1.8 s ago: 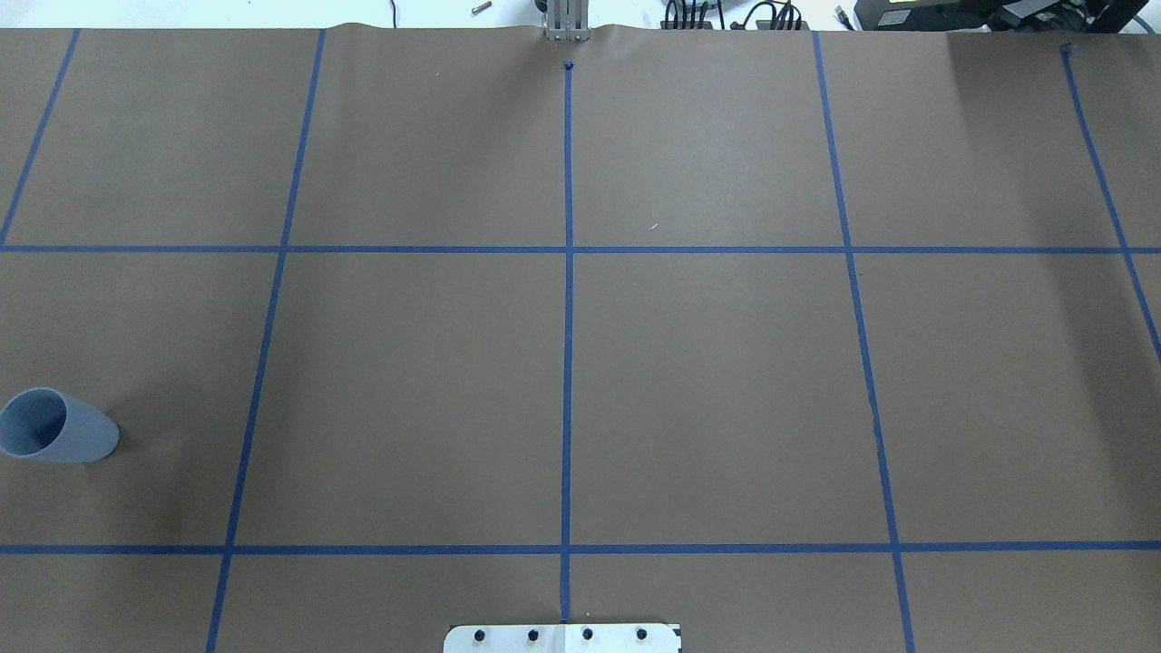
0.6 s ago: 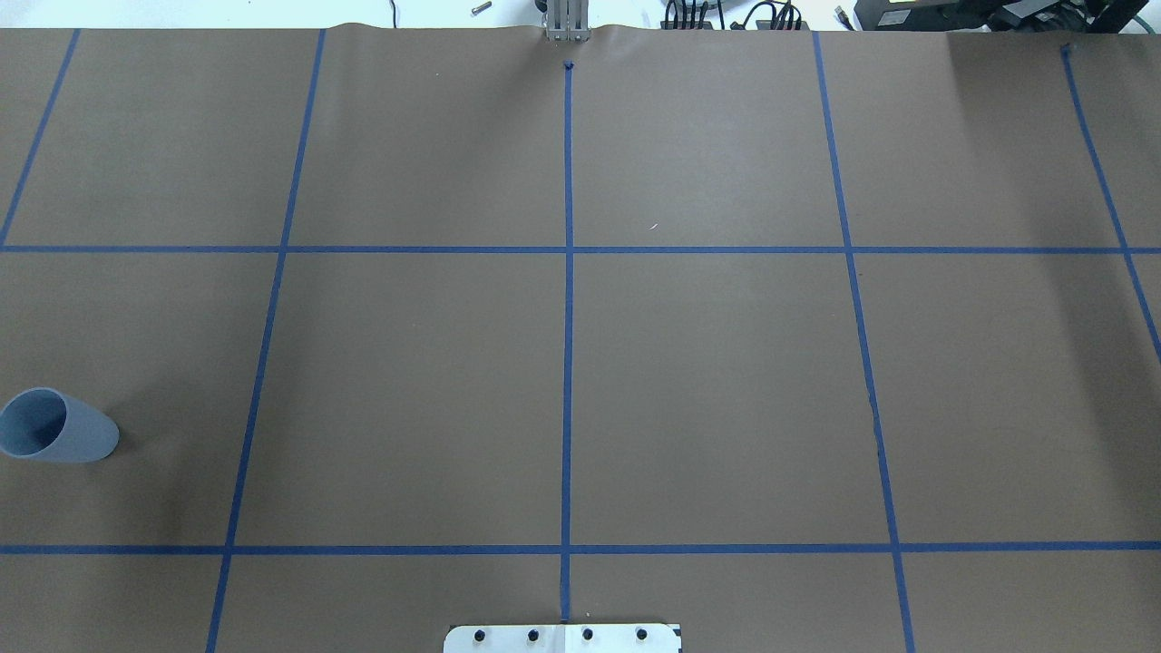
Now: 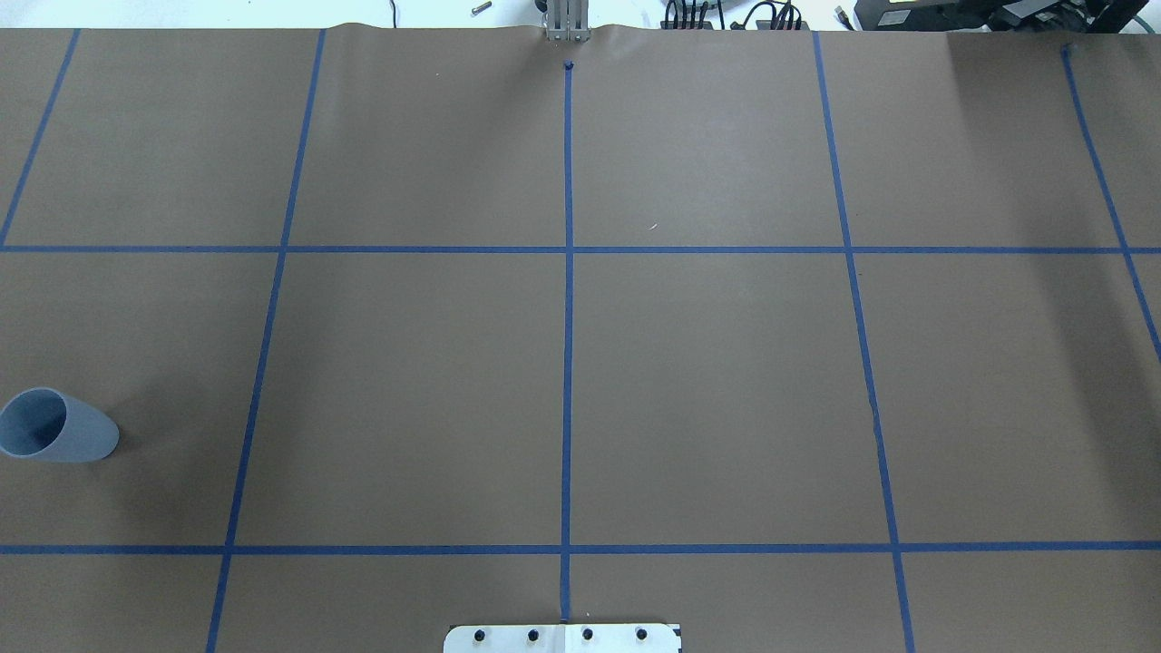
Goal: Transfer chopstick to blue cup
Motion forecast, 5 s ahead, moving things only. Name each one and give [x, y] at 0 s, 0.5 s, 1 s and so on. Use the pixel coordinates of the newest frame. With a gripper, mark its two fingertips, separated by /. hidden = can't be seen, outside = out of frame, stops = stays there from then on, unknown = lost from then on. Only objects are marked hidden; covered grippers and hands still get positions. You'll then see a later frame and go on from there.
blue cup: [58, 426] [58, 426] [58, 426] [58, 426] [58, 426] [58, 426] [59, 426] [66, 423] [96, 397] [226, 296] [389, 219]
robot's left gripper: outside outside outside outside outside/[12, 383] outside/[45, 401] outside/[55, 415] [17, 427]/[42, 424] [42, 418]/[45, 417] [181, 300]/[184, 299] [359, 223]/[362, 222]

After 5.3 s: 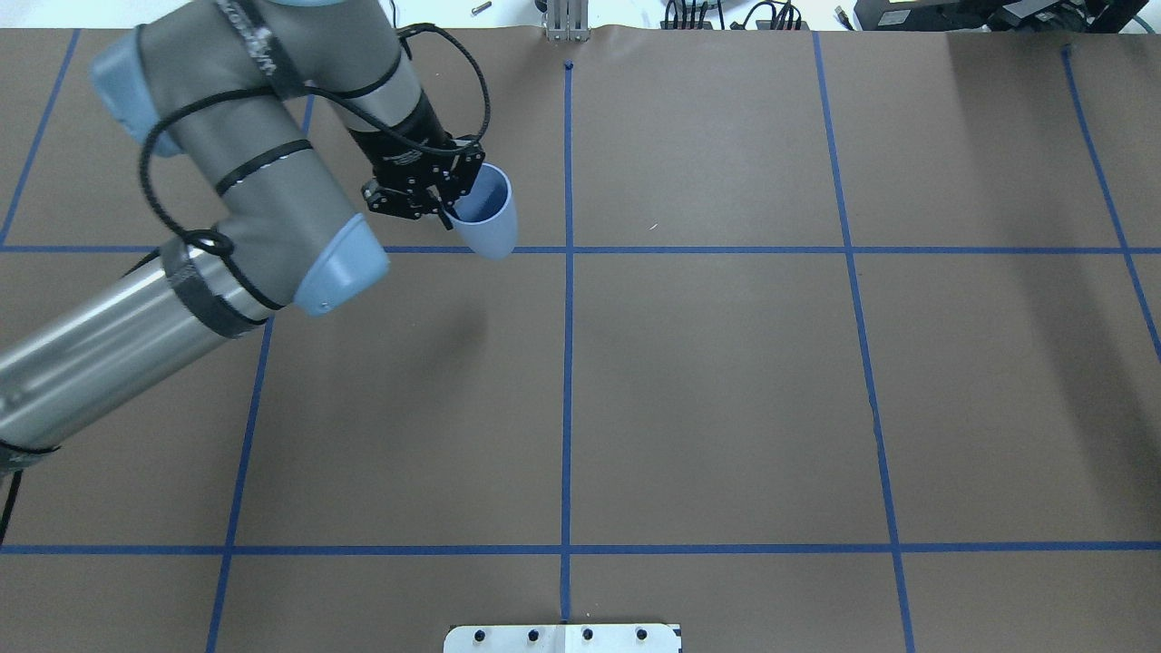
blue cup: [483, 210] [546, 227] [559, 253] [570, 264] stops
robot's left gripper: [451, 221]/[454, 220] [516, 237]/[519, 236] [530, 262]/[533, 261] [539, 273]/[543, 271] [517, 265]/[559, 249] [440, 213]/[514, 187] [416, 194]/[493, 169] [368, 189]/[445, 165] [339, 187]/[416, 165] [336, 187]/[414, 165] [331, 180]/[409, 157]

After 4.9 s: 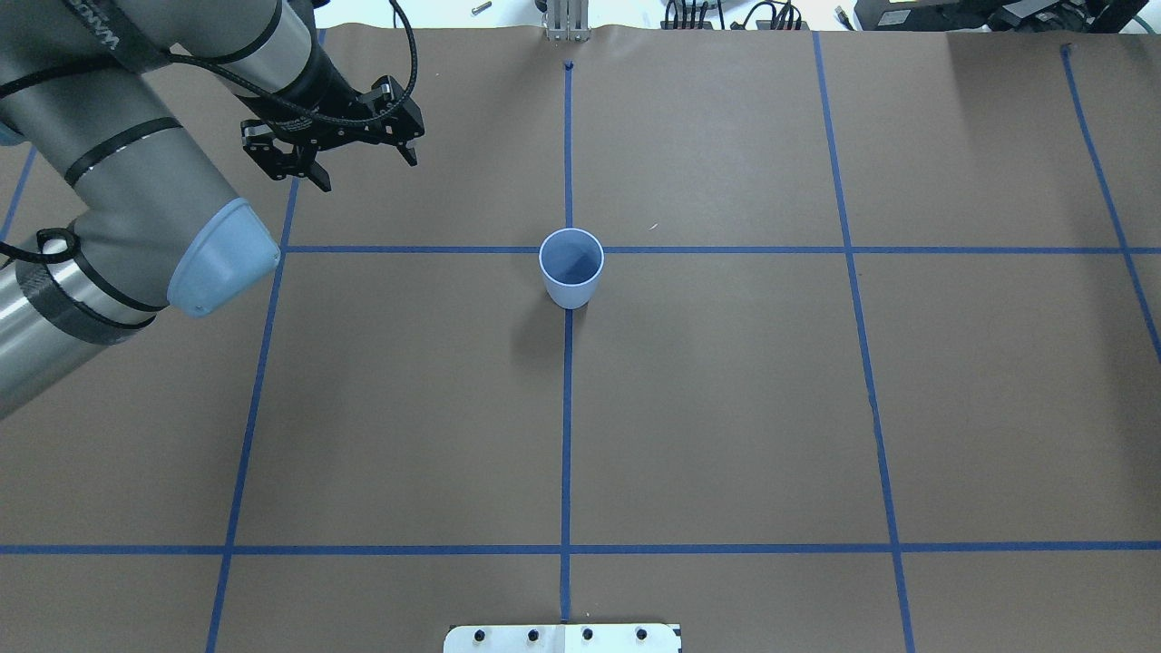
robot's left gripper: [332, 182]/[410, 159] [327, 180]/[407, 156] [326, 181]/[407, 157] [328, 180]/[409, 156] [330, 179]/[411, 155] [331, 178]/[412, 154] [328, 180]/[409, 156] [320, 184]/[401, 160] [303, 192]/[384, 168] [196, 150]/[279, 138] [56, 104]/[143, 103]
robot's right gripper: outside outside outside outside outside outside outside outside outside outside [971, 27]/[979, 34]

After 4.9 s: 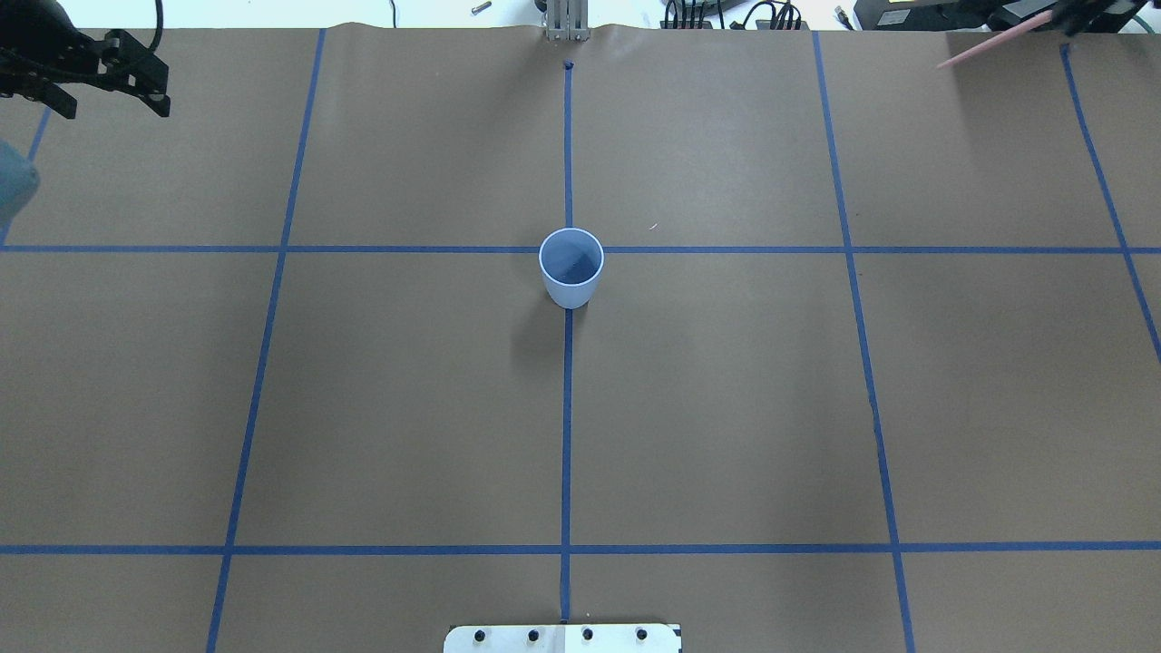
pink chopstick: [1000, 38] [780, 99] [640, 167] [589, 220] [576, 253] [571, 276] stops
robot's left gripper: [71, 108]/[157, 107] [22, 100]/[109, 104] [3, 109]/[89, 114] outside/[71, 110] outside/[70, 112] outside/[70, 112] outside/[73, 106] outside/[69, 103] outside/[24, 123] outside outside
robot's right gripper: [1023, 25]/[1032, 31] [770, 80]/[779, 87] [618, 181]/[627, 186] [570, 226]/[578, 232] [561, 250]/[569, 255] [554, 258]/[564, 264] [550, 228]/[595, 254] [677, 164]/[751, 186] [913, 137]/[984, 132] outside outside

